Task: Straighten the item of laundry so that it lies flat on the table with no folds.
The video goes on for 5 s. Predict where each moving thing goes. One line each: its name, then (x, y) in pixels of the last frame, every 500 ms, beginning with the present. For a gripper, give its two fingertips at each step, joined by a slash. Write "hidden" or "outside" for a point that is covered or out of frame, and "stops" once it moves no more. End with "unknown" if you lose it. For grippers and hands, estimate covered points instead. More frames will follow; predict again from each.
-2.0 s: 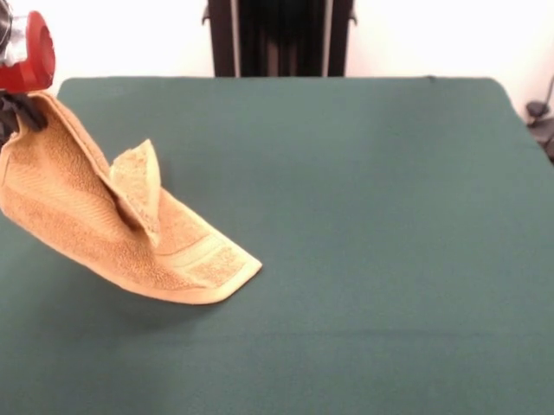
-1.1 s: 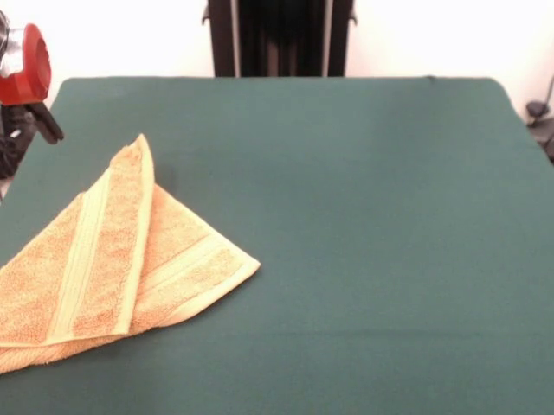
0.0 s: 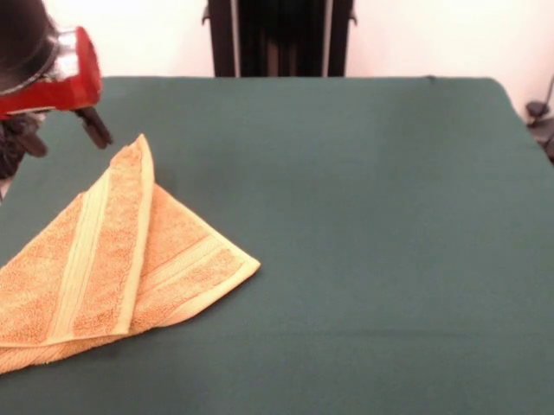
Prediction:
red gripper with black fingers: (41, 154)/(106, 144) (122, 183)/(186, 169) (151, 203)/(215, 188) (138, 219)/(202, 205) (138, 249)/(197, 238) (163, 271)/(216, 261) (181, 278)/(231, 266) (182, 279)/(231, 268) (178, 283)/(228, 274) (177, 284)/(228, 276) (179, 284)/(229, 278)

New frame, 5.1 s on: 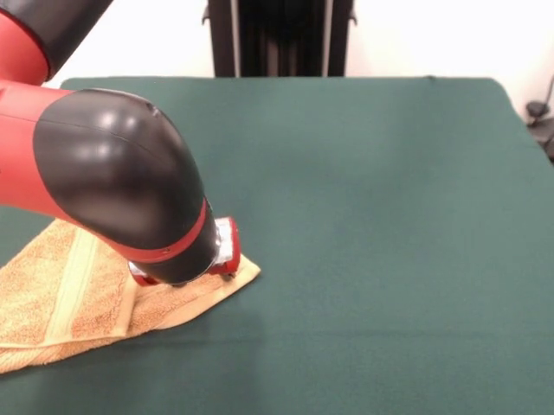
orange towel: (107, 270) (109, 270) (113, 273) (126, 280) (141, 288) (146, 290) stops
red gripper with black fingers: (179, 284)/(229, 278) (184, 284)/(234, 285) (192, 287)/(242, 289) (208, 290)/(256, 295) (225, 291)/(272, 302) (233, 290)/(277, 308) (236, 288)/(276, 312) (241, 288)/(278, 316) (244, 291)/(276, 322) (237, 294)/(268, 327) (218, 293)/(248, 327)

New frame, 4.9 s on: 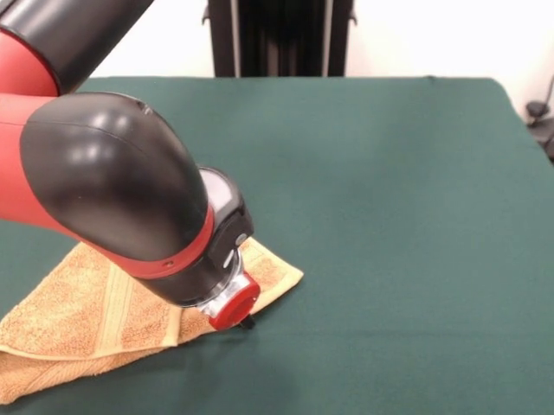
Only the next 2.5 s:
red gripper with black fingers: (221, 293)/(251, 327) (209, 294)/(238, 329) (213, 295)/(242, 331) (217, 285)/(247, 319) (213, 266)/(242, 300) (196, 267)/(225, 302)

